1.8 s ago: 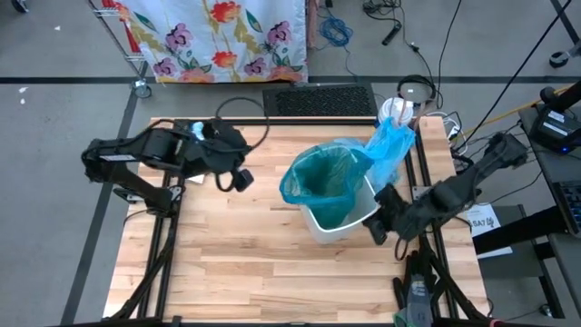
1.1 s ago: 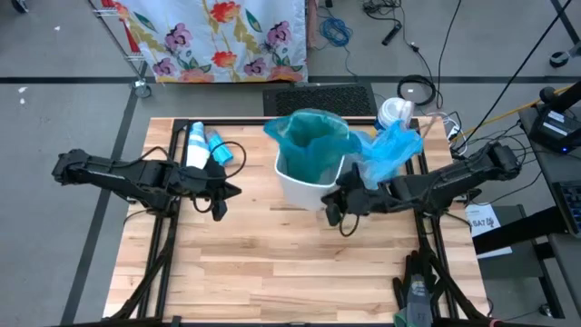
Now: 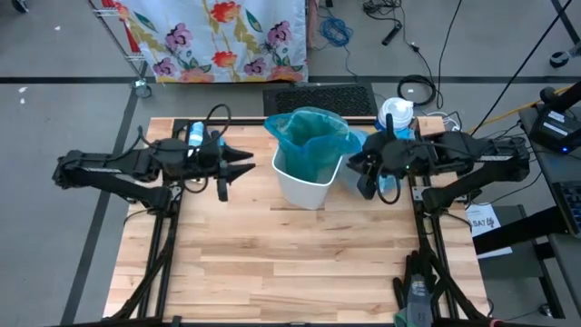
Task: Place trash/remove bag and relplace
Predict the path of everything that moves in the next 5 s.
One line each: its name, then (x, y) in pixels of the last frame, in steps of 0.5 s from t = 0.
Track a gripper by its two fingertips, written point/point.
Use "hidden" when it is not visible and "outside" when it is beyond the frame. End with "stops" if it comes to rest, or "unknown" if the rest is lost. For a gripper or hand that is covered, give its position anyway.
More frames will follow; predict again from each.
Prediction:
empty teal bin liner: (312, 143) (311, 143) (309, 143) (307, 143) (307, 143) (307, 143) (308, 144) (309, 148) (310, 152) stops
robot's left gripper: (253, 157)/(255, 166) (261, 144)/(264, 154) (272, 128)/(273, 139) (272, 134)/(271, 144) (276, 129)/(275, 139) (277, 126)/(276, 137) (278, 141)/(276, 151) (269, 163)/(266, 173) (266, 175)/(263, 185) (269, 177)/(267, 186) (261, 157)/(259, 167)
robot's right gripper: (347, 166)/(349, 162) (339, 153)/(343, 142) (326, 145)/(330, 134) (323, 142)/(325, 135) (325, 140)/(325, 138) (318, 147)/(318, 147) (318, 165)/(318, 165) (328, 184)/(328, 184) (328, 195)/(328, 195) (322, 202)/(322, 202) (320, 202)/(320, 202)

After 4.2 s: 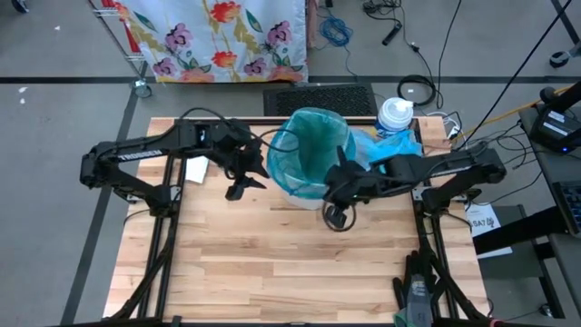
robot's left gripper: (267, 178)/(264, 187) (264, 167)/(262, 177) (264, 160)/(260, 170) (270, 157)/(268, 164) (273, 171)/(273, 171) (274, 177)/(274, 177) (273, 170)/(272, 177) (270, 163)/(269, 173) (266, 148)/(266, 159) (261, 145)/(261, 145) (266, 136)/(266, 136)
robot's right gripper: (324, 198)/(324, 198) (322, 202)/(322, 202) (320, 202)/(320, 202) (319, 201)/(319, 201) (319, 198)/(319, 198) (323, 199)/(323, 199) (320, 205)/(323, 200) (328, 205)/(331, 199) (345, 199)/(349, 195) (375, 194)/(375, 194) (359, 186)/(359, 186)

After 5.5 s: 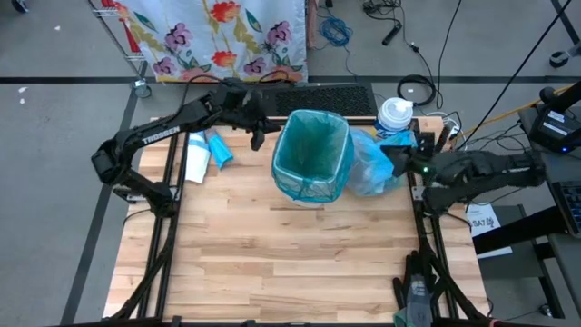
white trash bin: (310, 161) (310, 161) (310, 161) (308, 160) (307, 160) (307, 160) (308, 160) (308, 161) (308, 161) (303, 160) (292, 157)
empty teal bin liner: (312, 156) (312, 156) (311, 157) (308, 156) (307, 156) (307, 156) (308, 157) (307, 159) (307, 160) (302, 159) (291, 156)
robot's left gripper: (278, 130)/(278, 130) (279, 121)/(279, 121) (285, 134)/(285, 134) (284, 154)/(284, 154) (273, 133)/(273, 133) (266, 166)/(266, 166) (275, 174)/(275, 174) (269, 189)/(269, 189) (262, 166)/(262, 166) (246, 161)/(246, 161) (240, 161)/(240, 161)
robot's right gripper: (380, 149)/(380, 149) (362, 137)/(362, 137) (343, 147)/(343, 147) (333, 158)/(333, 158) (345, 151)/(345, 151) (342, 178)/(342, 178) (330, 188)/(330, 188) (327, 199)/(327, 199) (341, 185)/(341, 185) (326, 161)/(326, 161) (324, 161)/(324, 161)

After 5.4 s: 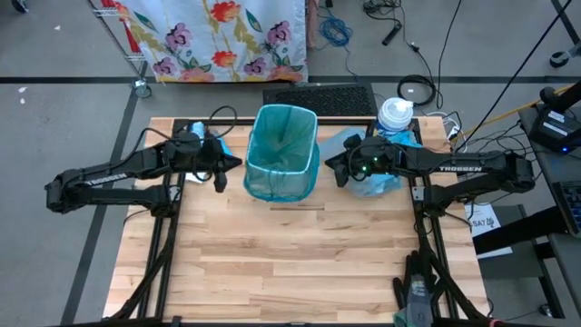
robot's left gripper: (241, 161)/(242, 162) (245, 167)/(245, 169) (240, 181)/(240, 182) (238, 186)/(238, 188) (228, 188)/(228, 190) stops
robot's right gripper: (325, 162)/(325, 162) (321, 179)/(321, 179) (333, 179)/(333, 179) (340, 189)/(340, 189) (347, 194)/(347, 194) (355, 184)/(355, 184) stops

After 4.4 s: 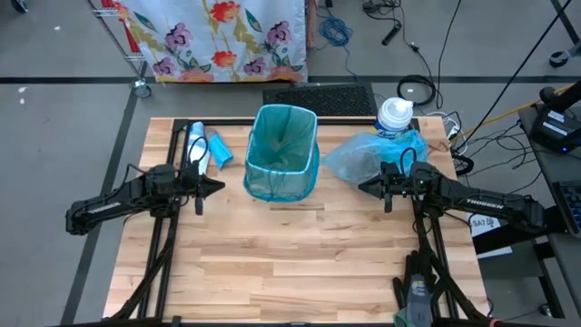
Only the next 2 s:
robot's right gripper: (358, 187)/(358, 186) (358, 187)/(358, 186) (360, 203)/(360, 203) stops

